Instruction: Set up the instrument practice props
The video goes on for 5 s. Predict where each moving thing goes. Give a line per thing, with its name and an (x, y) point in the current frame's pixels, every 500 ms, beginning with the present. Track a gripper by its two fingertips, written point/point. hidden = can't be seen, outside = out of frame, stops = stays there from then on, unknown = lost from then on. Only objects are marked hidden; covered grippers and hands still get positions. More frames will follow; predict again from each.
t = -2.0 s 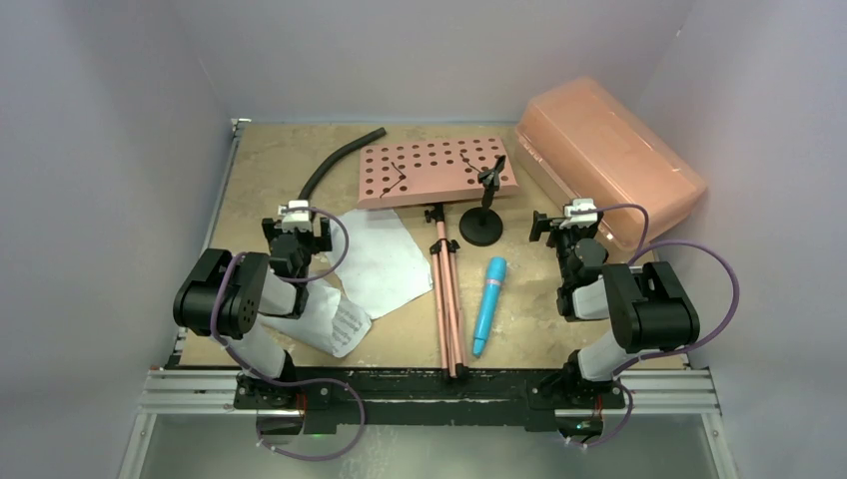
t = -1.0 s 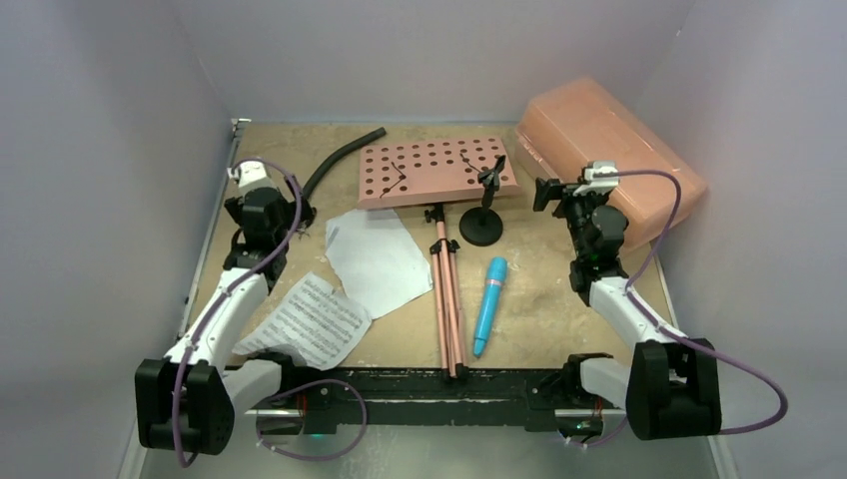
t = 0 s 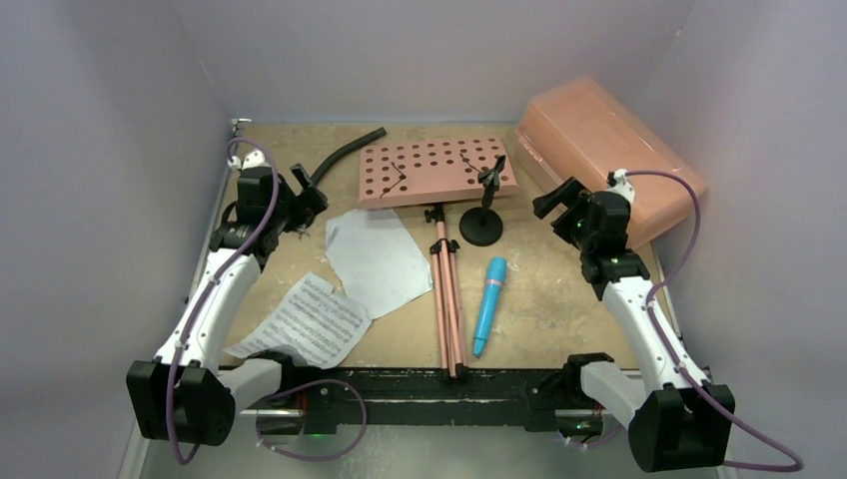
black round-base microphone stand: (483, 212) (483, 212) (483, 212) (483, 211) (485, 212) (502, 221) (534, 242) (560, 267) (573, 274) stops
robot's left gripper: (292, 217)/(324, 198) (330, 222)/(354, 201) (341, 219)/(362, 199) (341, 221)/(362, 200) (339, 224)/(361, 203) (338, 224)/(360, 202) (340, 219)/(361, 198) (347, 216)/(368, 195) (346, 213)/(368, 193) (347, 216)/(369, 196) (395, 251)/(421, 236)
robot's right gripper: (538, 198)/(564, 220) (532, 218)/(560, 240) (515, 167)/(542, 184) (476, 164)/(500, 180) (480, 165)/(490, 173) (485, 171)/(493, 176) (528, 183)/(537, 189) (544, 218)/(554, 225) (554, 204)/(585, 224) (559, 146)/(596, 168) (500, 183)/(531, 198)

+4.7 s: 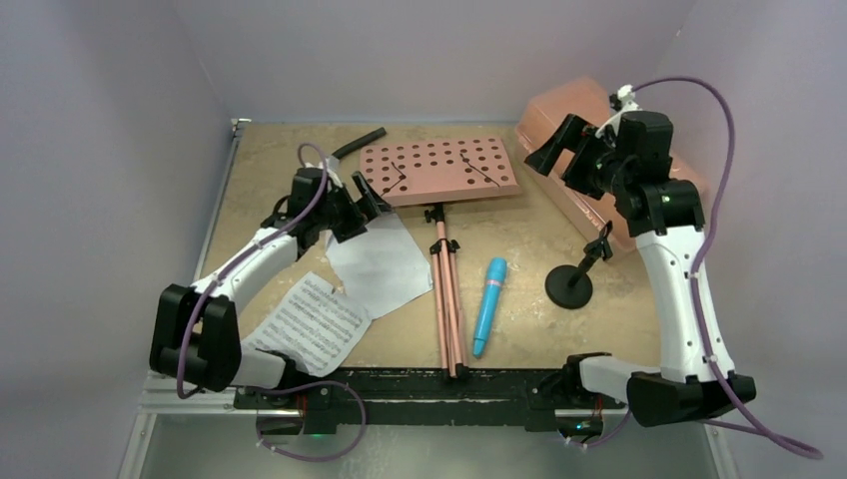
robot's left gripper: (369, 228)/(393, 210) (414, 260)/(444, 251) (432, 277)/(461, 276) (439, 277)/(449, 277) (434, 275)/(437, 275) (444, 272)/(447, 272) (448, 259)/(451, 259) (415, 271)/(419, 271) (401, 263)/(431, 262) (396, 283)/(428, 282) (402, 285)/(425, 285)
robot's right gripper: (530, 156)/(564, 173) (477, 197)/(505, 210) (479, 176)/(506, 194) (479, 172)/(507, 189) (476, 172)/(503, 190) (473, 174)/(500, 191) (473, 167)/(500, 183) (452, 196)/(478, 210) (442, 213)/(469, 224) stops

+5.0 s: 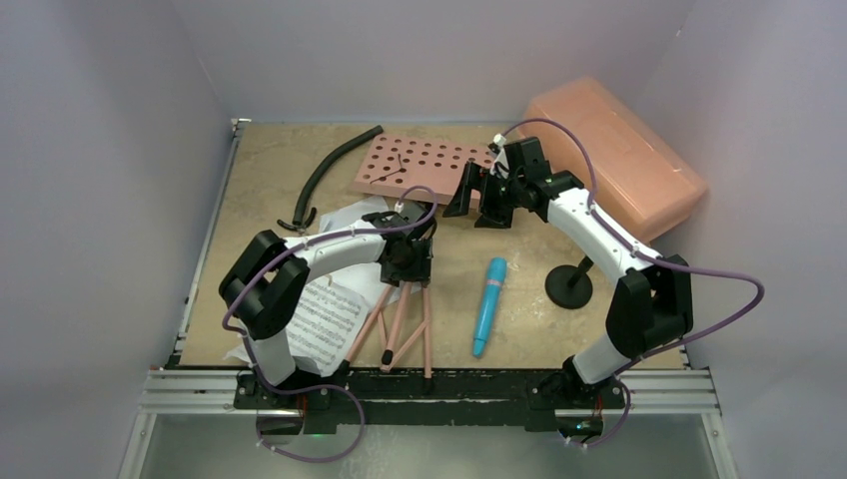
pink music stand: (426, 221) (426, 221) (426, 221) (426, 221) (426, 221) (426, 220) (426, 219) (427, 216) (417, 214) (402, 216) (394, 220)
robot's left gripper: (402, 285)/(424, 285) (407, 279)/(419, 280) (393, 269)/(429, 271) (395, 278)/(431, 283) (400, 278)/(436, 283) (400, 277)/(435, 281) (406, 282)/(422, 285) (409, 280)/(425, 282) (407, 268)/(423, 270) (375, 284)/(392, 285) (380, 285)/(396, 285)
robot's right gripper: (444, 212)/(473, 222) (444, 215)/(473, 225) (444, 215)/(473, 224) (445, 218)/(474, 226) (445, 216)/(475, 225) (445, 215)/(475, 224) (483, 182)/(514, 194) (493, 179)/(523, 192) (490, 179)/(519, 193) (480, 186)/(506, 201) (465, 198)/(486, 214)

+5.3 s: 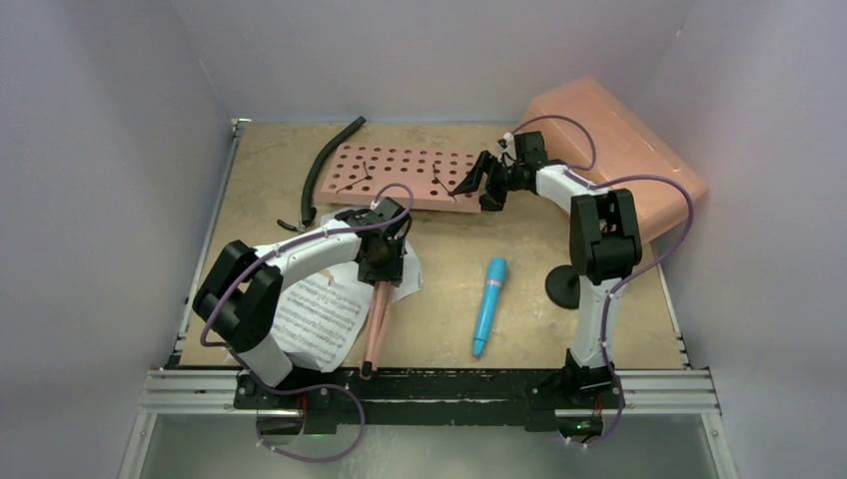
pink music stand: (394, 220) (391, 218) (387, 216) (384, 214) (391, 210) (398, 204) (400, 198) (402, 186) (407, 148) (416, 111) (428, 93)
robot's left gripper: (381, 285)/(398, 285) (379, 285)/(396, 285) (385, 282)/(401, 282) (385, 285)/(402, 284) (396, 259)/(418, 257) (387, 258)/(410, 254) (388, 278)/(403, 276) (405, 276)/(406, 276) (411, 252)/(413, 252) (428, 207)/(430, 208) (430, 193)/(431, 194)
robot's right gripper: (453, 192)/(468, 205) (450, 192)/(452, 193) (443, 178)/(447, 184) (437, 183)/(437, 183) (435, 178)/(435, 178) (441, 171)/(441, 171) (442, 163)/(442, 163) (442, 153)/(442, 153) (445, 123)/(445, 123) (478, 96)/(478, 96) (496, 120)/(496, 120)

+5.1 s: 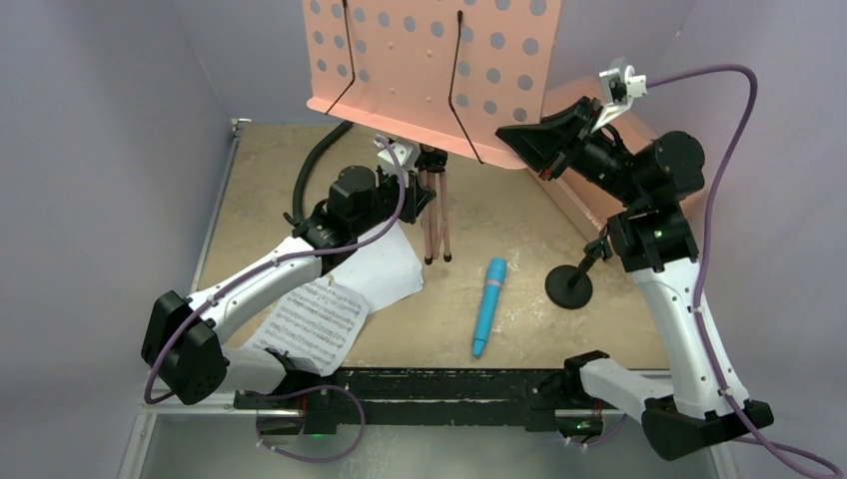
pink music stand: (431, 87) (439, 95) (444, 104) (445, 106) (446, 108) (446, 109) (449, 111) (451, 113) stops
robot's right gripper: (499, 129)/(499, 129) (504, 161)/(504, 161) (503, 175)/(503, 175) (502, 184)/(510, 170) (503, 215)/(530, 167) (501, 245)/(529, 200) (487, 255)/(511, 219) (468, 215)/(489, 183) (456, 168)/(472, 136) (436, 165)/(441, 146) (428, 163)/(429, 152)

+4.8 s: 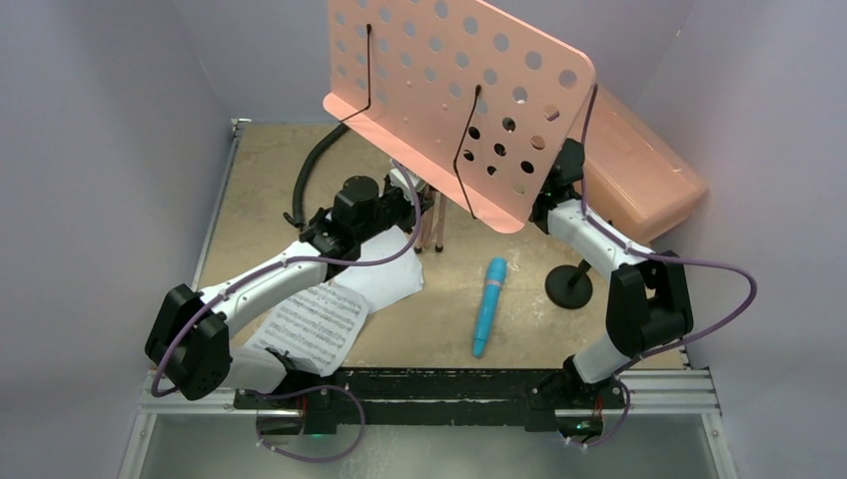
pink music stand: (451, 118) (451, 120) (451, 119) (450, 119) (450, 119) (451, 116) (452, 116) (450, 111) (450, 102) (449, 97) (445, 91)
robot's left gripper: (430, 198)/(432, 200) (430, 199)/(432, 200) (416, 188)/(431, 201) (407, 190)/(425, 206) (419, 191)/(428, 200) (424, 194)/(426, 196) (431, 189)/(432, 189) (430, 183)/(432, 184) (431, 170)/(432, 171) stops
robot's right gripper: (431, 161)/(434, 145) (429, 161)/(429, 160) (428, 159)/(428, 155) (428, 160)/(429, 155) (429, 159)/(429, 154) (429, 157)/(429, 152) (429, 157)/(429, 152) (428, 149)/(429, 144) (428, 136)/(429, 131) (428, 133)/(429, 127) (428, 121)/(429, 115)

